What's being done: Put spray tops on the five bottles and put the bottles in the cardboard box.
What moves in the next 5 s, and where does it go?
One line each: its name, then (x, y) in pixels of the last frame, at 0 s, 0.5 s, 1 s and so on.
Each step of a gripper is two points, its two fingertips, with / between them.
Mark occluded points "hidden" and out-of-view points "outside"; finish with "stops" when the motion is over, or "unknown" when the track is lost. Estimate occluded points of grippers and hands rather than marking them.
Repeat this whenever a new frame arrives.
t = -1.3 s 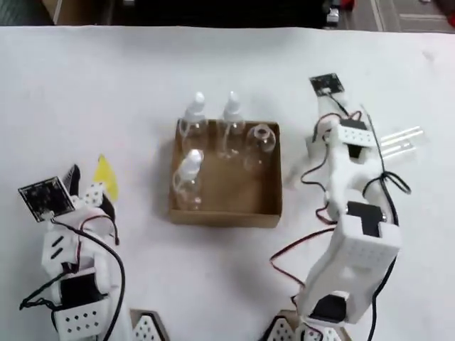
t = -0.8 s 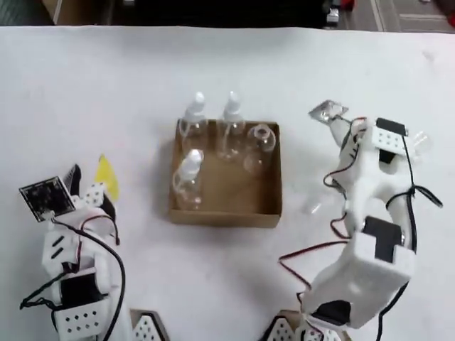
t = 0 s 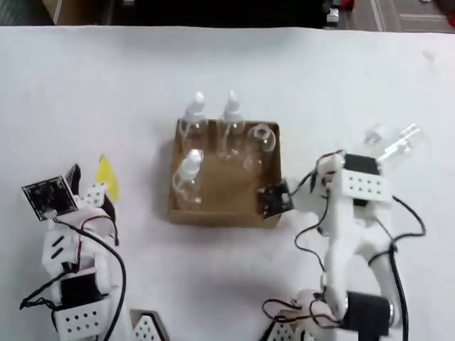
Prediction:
white spray top with tube: hidden hidden hidden hidden hidden hidden (303, 39) (305, 38) (295, 55) (287, 72) (279, 89)
clear plastic bottle: (398, 147) (402, 151) (407, 155) (411, 158) stops
left gripper: (76, 164)/(103, 154) (79, 163)/(106, 154) (82, 162)/(109, 154) stops
right gripper: (328, 202)/(334, 181) (326, 199)/(331, 182) (324, 195)/(328, 183) (321, 192)/(324, 183) (286, 135)/(296, 124) (290, 76)/(302, 71) (295, 27)/(308, 27) (297, 24)/(311, 29) (287, 39)/(304, 45) (278, 57)/(295, 62) (270, 76)/(286, 80)

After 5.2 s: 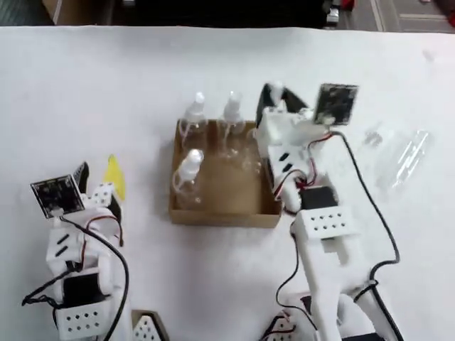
white spray top with tube: (276, 96) (272, 107) (269, 117) (268, 116) (267, 117) (267, 125) (264, 129) stops
right gripper: (267, 83)/(283, 87) (263, 94)/(279, 97) (259, 106)/(276, 107) (258, 105)/(274, 105) (258, 106)/(275, 105) (256, 111)/(278, 107) (271, 118)/(300, 113) (320, 132)/(349, 134) (369, 146)/(399, 154) (398, 156)/(427, 168) (397, 157)/(423, 171)

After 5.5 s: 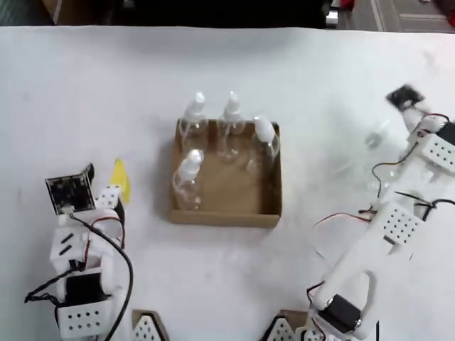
clear plastic bottle: hidden hidden (431, 249) (415, 250) hidden hidden hidden hidden hidden hidden (334, 170)
right gripper: (397, 159)/(419, 174) (422, 162)/(442, 178) (442, 259)/(451, 240) (415, 261)/(416, 240) (392, 261)/(392, 240) (389, 261)/(389, 240) (389, 262)/(389, 240) (392, 262)/(392, 240) (385, 250)/(387, 230) (354, 201)/(369, 189) (323, 153)/(350, 148)

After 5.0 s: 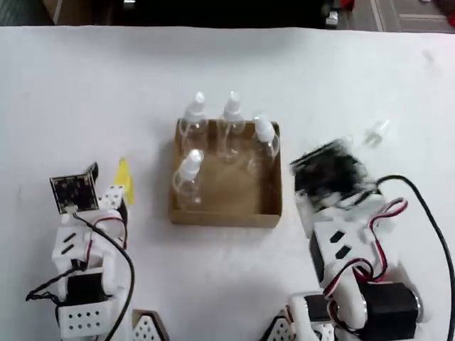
clear plastic bottle: (334, 170) (281, 159) (265, 170) (253, 176) (247, 185) (250, 186) (253, 186) stops
right gripper: (323, 153)/(350, 148) (276, 128)/(297, 122) (259, 144)/(277, 139) (244, 157)/(260, 151) (233, 169)/(250, 162) (235, 168)/(257, 158) (236, 167)/(264, 155) (298, 145)/(333, 141) (400, 109)/(442, 121) (391, 107)/(420, 115) (377, 123)/(397, 132)

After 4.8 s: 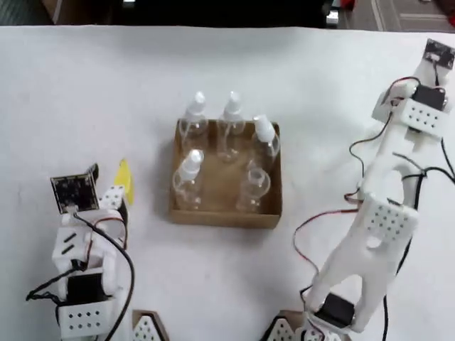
white spray top with tube: hidden hidden hidden hidden (300, 46) (231, 109) (209, 132) (206, 168) (205, 185) (224, 162) (247, 128)
left gripper: (96, 163)/(124, 158) (96, 163)/(124, 158) (96, 163)/(124, 158) (115, 165)/(157, 178) (129, 175)/(186, 207) (132, 188)/(196, 233) (147, 182)/(207, 230) (160, 168)/(218, 213) (158, 162)/(221, 201) (131, 157)/(178, 183) (97, 153)/(124, 165)
right gripper: (381, 118)/(405, 128) (370, 130)/(385, 138) (380, 118)/(395, 124) (348, 49)/(366, 52) (283, 38)/(306, 32) (212, 100)/(236, 86) (191, 127)/(212, 111) (191, 166)/(210, 148) (192, 187)/(212, 168) (211, 161)/(231, 145) (234, 124)/(254, 112)

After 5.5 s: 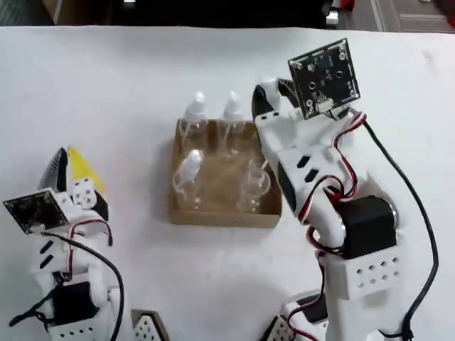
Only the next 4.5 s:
white spray top with tube: (271, 94) (264, 98) (257, 101) (253, 103) (253, 105) (250, 115) (249, 129) (252, 148) (256, 168) (259, 167)
right gripper: (258, 86)/(277, 79) (252, 90)/(271, 83) (245, 95)/(264, 87) (241, 97)/(261, 90) (241, 99)/(261, 92) (238, 110)/(256, 102) (238, 123)/(255, 116) (241, 143)/(258, 135) (245, 162)/(262, 154) (266, 147)/(308, 133)

